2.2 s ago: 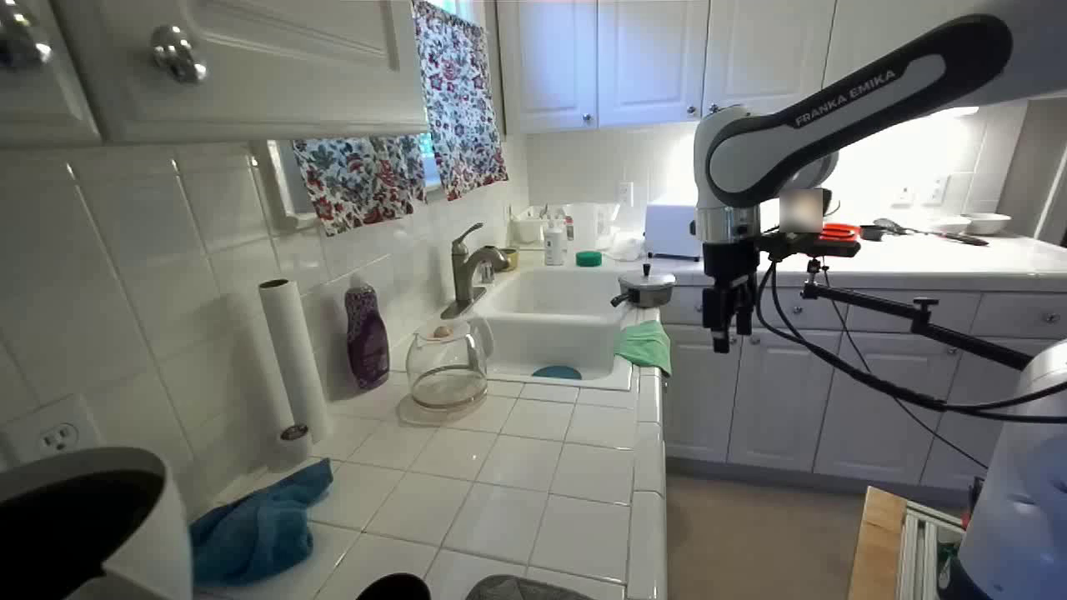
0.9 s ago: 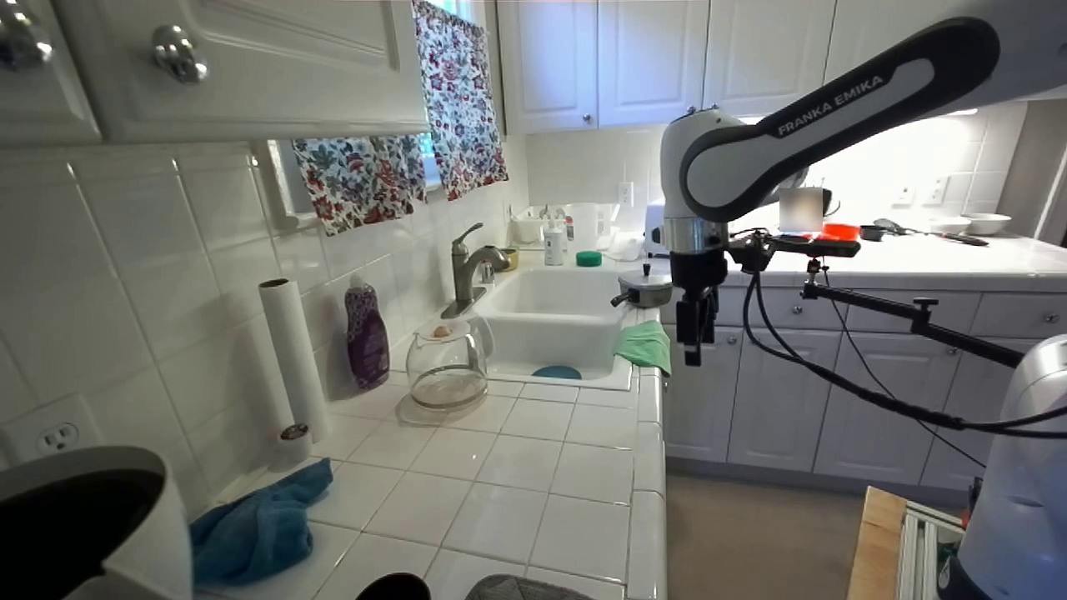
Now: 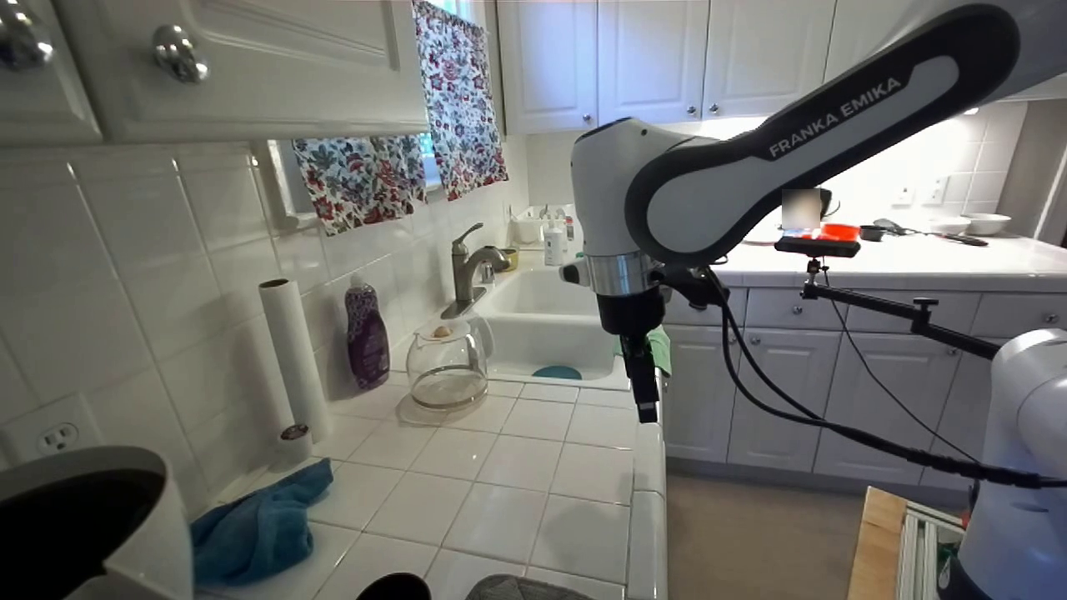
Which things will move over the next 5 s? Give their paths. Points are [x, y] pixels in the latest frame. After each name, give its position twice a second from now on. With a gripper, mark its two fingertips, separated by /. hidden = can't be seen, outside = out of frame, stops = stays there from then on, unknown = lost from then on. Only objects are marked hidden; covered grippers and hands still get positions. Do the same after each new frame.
gray quilted pot holder: [523, 597] [523, 597] [523, 597] [523, 597] [523, 597] [523, 597] [521, 597] [514, 598] [504, 598] stops
gripper: [639, 380]/[647, 417] [618, 404]/[625, 443] [599, 441]/[617, 482] [589, 442]/[622, 476] [576, 449]/[605, 486] [547, 534]/[570, 578] [526, 579]/outside [519, 594]/outside outside [515, 580]/[515, 582] [538, 544]/[543, 564]

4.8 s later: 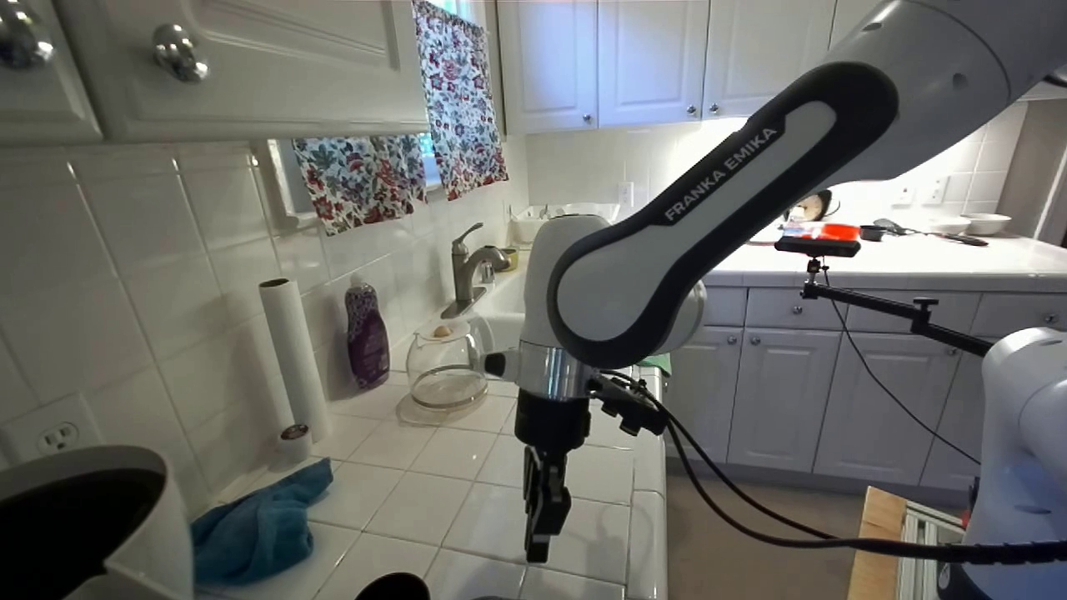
gray quilted pot holder: [497, 598] [497, 598] [497, 598] [497, 598] hidden hidden hidden hidden hidden [560, 598] [593, 585]
gripper: [535, 548]/[537, 557] [541, 543]/[550, 578] [520, 546]/[532, 596] [477, 565]/outside outside [460, 596]/outside [468, 597]/outside [495, 586]/outside [500, 598]/outside [533, 574]/[534, 578] [603, 500]/[603, 503]

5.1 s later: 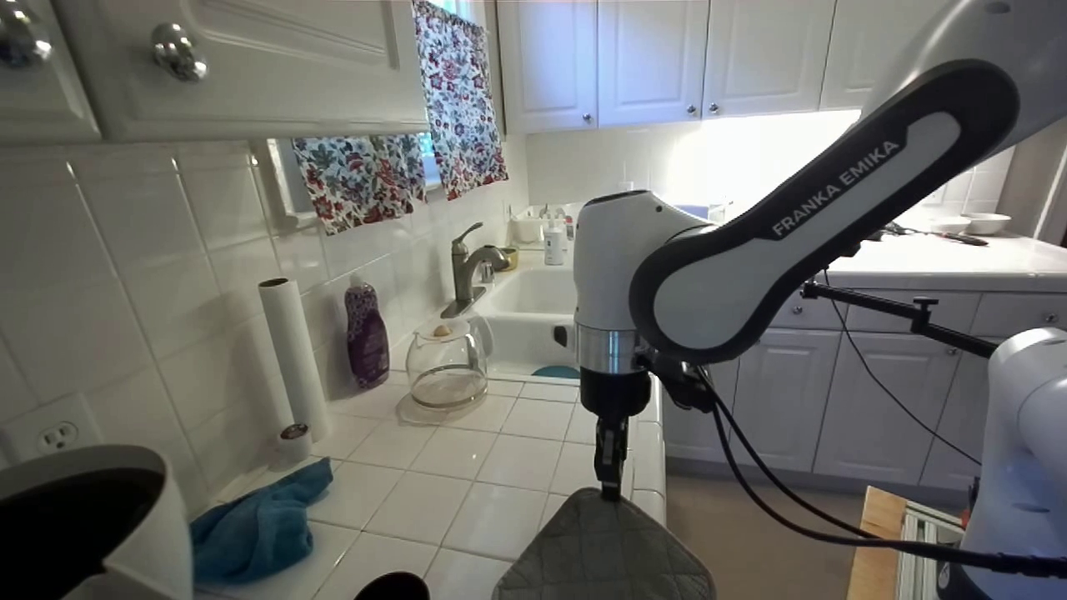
gray quilted pot holder: [603, 580] [607, 577] [621, 528] [631, 467] [621, 434] [600, 417] [580, 399] [567, 395] [556, 394] [552, 397] [551, 401]
gripper: [611, 493]/[611, 495] [618, 489]/[617, 492] [626, 452]/[625, 454] [643, 379]/[643, 380] [640, 376]/[640, 378] [625, 348]/[625, 350] [573, 342]/[573, 344] [557, 348]/[558, 350] [549, 343]/[549, 345] [543, 351]/[543, 352] [541, 352]/[541, 354]

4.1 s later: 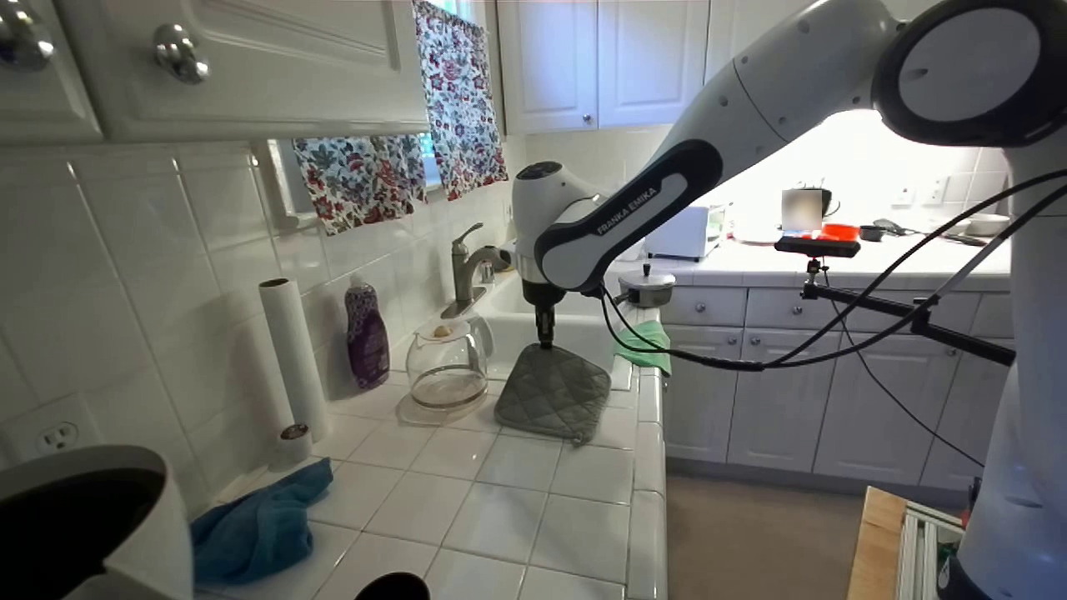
gripper: [547, 344]/[547, 346] [542, 352]/[542, 354] [541, 351]/[541, 355] [541, 338]/[541, 359] [556, 305]/[553, 332] [554, 290]/[556, 314] [547, 285]/[554, 310] [509, 287]/[528, 310] [481, 309]/[506, 328] [464, 316]/[492, 331] [462, 325]/[478, 333]

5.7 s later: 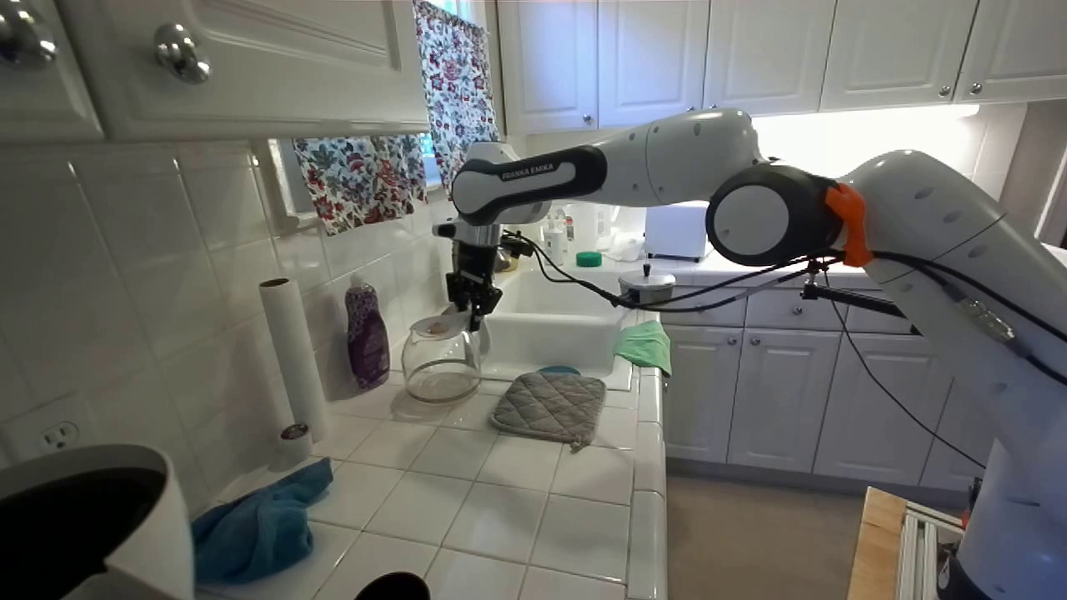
gripper: [465, 325]/[475, 330] [466, 318]/[475, 324] [468, 311]/[476, 317] [471, 315]/[479, 321] [470, 333]/[478, 338] [467, 333]/[476, 339] [460, 329]/[480, 342] [468, 309]/[488, 323] [470, 302]/[488, 315] [475, 318]/[493, 329] [486, 332]/[502, 342]

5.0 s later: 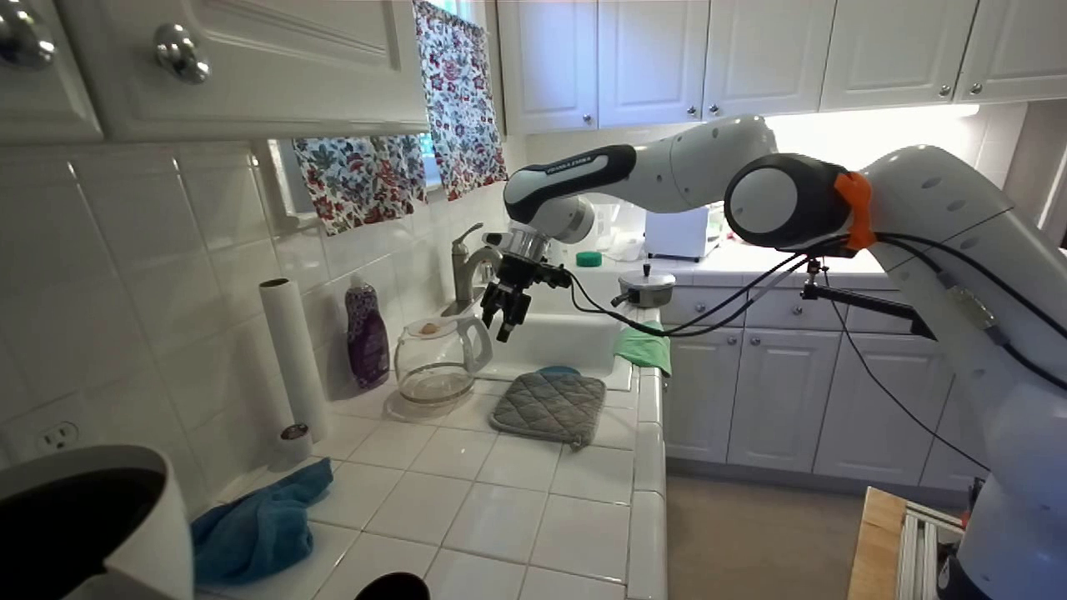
gripper: [486, 332]/[502, 342] [487, 337]/[494, 342] [486, 337]/[496, 344] [481, 331]/[500, 343] [481, 339]/[491, 345] [481, 339]/[488, 344] [478, 336]/[485, 341] [471, 330]/[477, 335] [474, 332]/[480, 337] [485, 338]/[490, 343] [488, 336]/[498, 345]

